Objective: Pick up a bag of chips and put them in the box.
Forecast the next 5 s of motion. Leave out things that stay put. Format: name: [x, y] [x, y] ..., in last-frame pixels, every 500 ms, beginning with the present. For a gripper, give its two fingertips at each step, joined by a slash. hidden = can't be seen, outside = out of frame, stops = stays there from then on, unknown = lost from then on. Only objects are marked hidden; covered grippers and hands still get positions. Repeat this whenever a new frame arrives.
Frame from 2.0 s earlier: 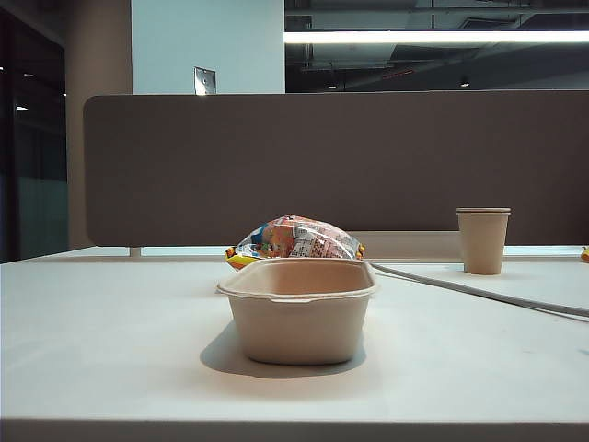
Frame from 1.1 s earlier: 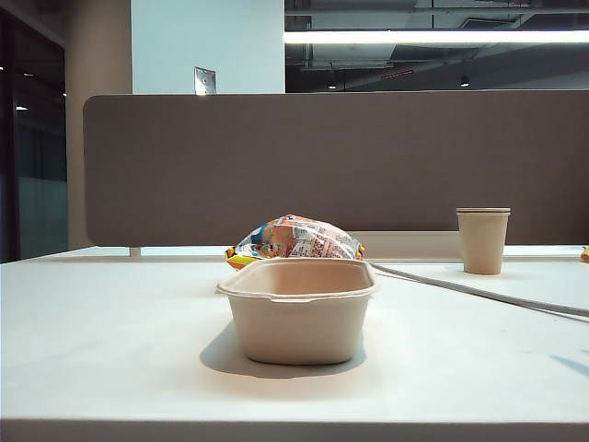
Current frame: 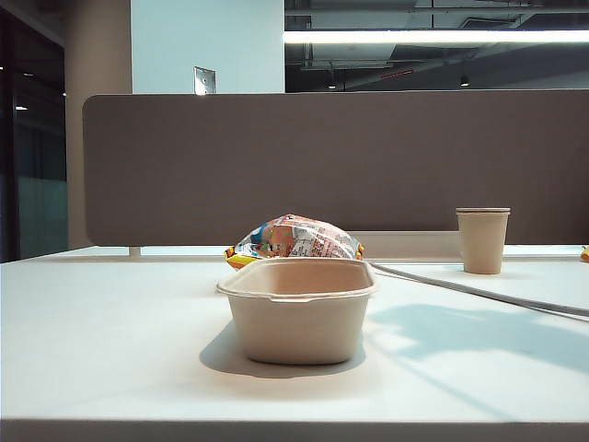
colorful bag of chips: [294, 250] [294, 250] [294, 250] [294, 250] [295, 249] [298, 248] [295, 246] [297, 209] [293, 148] [267, 150] [273, 235]
beige paper box: [298, 309] [298, 309] [298, 309] [298, 309] [298, 309] [298, 309] [298, 309] [298, 309] [298, 309] [300, 309] [313, 307]
robot's left gripper: outside [25, 33]/[41, 7] [72, 76]/[93, 43] [75, 69]/[95, 35] [77, 67]/[97, 32] [79, 66]/[97, 30] [79, 65]/[98, 30] [79, 66]/[97, 30] [78, 60]/[97, 26] [80, 51]/[99, 16] [83, 49]/[101, 11]
robot's right gripper: outside [336, 86]/[349, 82] [286, 183]/[305, 156] [265, 214]/[284, 194] [292, 227]/[309, 212] [290, 256]/[307, 242] [299, 266]/[310, 256] [298, 254]/[308, 245] [292, 130]/[308, 136] [255, 84]/[283, 97] [264, 105]/[299, 114]

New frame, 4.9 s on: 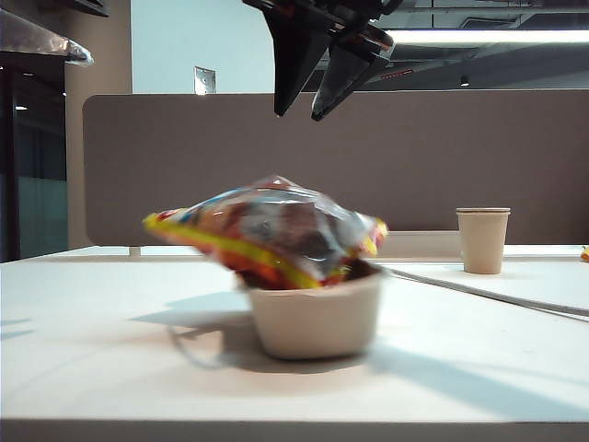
colorful bag of chips: [271, 235] [279, 237] [284, 238] stops
robot's left gripper: [83, 49]/[101, 11] [87, 46]/[102, 5] [86, 42]/[102, 1] outside outside outside outside outside outside outside outside
robot's right gripper: [259, 101]/[294, 111] [268, 108]/[304, 115] [264, 73]/[300, 79] outside outside outside outside outside outside/[539, 4] [506, 48]/[526, 65] [501, 99]/[517, 108]

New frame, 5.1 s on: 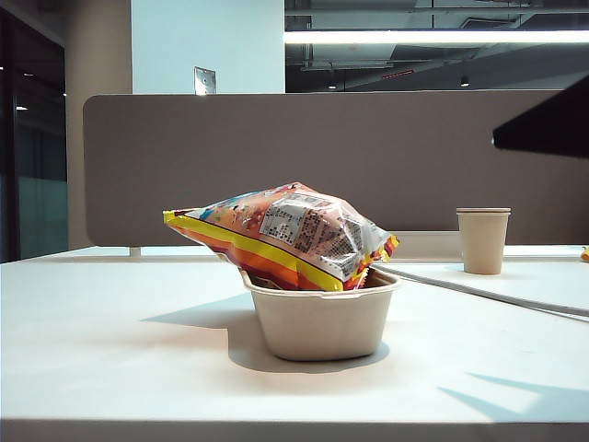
robot's right gripper: [501, 104]/[517, 113] [501, 103]/[517, 111] [511, 151]/[528, 156] [518, 185]/[535, 187] [523, 203]/[539, 203] [522, 202]/[539, 203] [522, 202]/[539, 203] [533, 204]/[551, 205] outside outside outside

